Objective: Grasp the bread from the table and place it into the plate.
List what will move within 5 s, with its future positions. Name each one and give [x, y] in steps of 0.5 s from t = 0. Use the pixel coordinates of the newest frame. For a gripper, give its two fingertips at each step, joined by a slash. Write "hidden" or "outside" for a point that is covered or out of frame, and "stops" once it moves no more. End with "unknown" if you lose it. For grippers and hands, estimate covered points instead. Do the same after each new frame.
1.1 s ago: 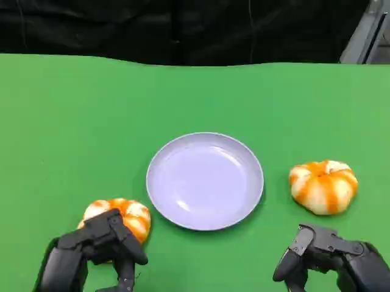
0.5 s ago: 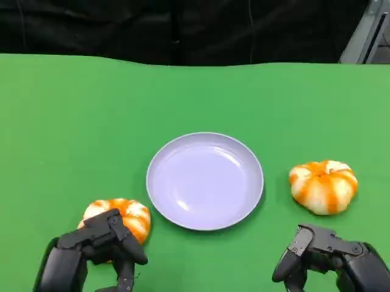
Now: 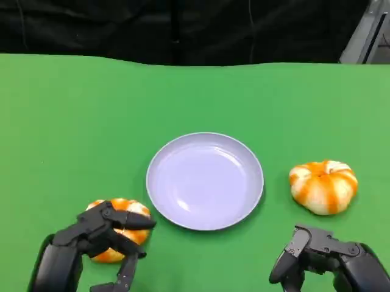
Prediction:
orange-striped bread roll: [115, 230] [115, 230] [115, 230] [112, 220] [119, 192] [127, 164] [153, 154] [190, 157] [202, 193] stops
left gripper: [134, 254]/[154, 224] [148, 270]/[141, 186] [132, 266]/[141, 192] [127, 246]/[136, 198] [132, 219]/[145, 174] [137, 192]/[154, 151] [163, 182]/[181, 143] [203, 183]/[221, 147] [204, 204]/[227, 142] [198, 201]/[218, 133] [179, 203]/[188, 145]

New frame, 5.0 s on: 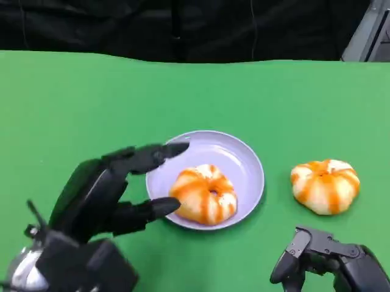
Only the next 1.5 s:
left gripper: [179, 203]/[188, 145] [138, 231]/[157, 226] [112, 239]/[132, 247] [114, 235]/[132, 241]
right gripper: [288, 278]/[272, 281] [307, 273]/[294, 272] [295, 259]/[282, 260] [296, 262]/[284, 263]

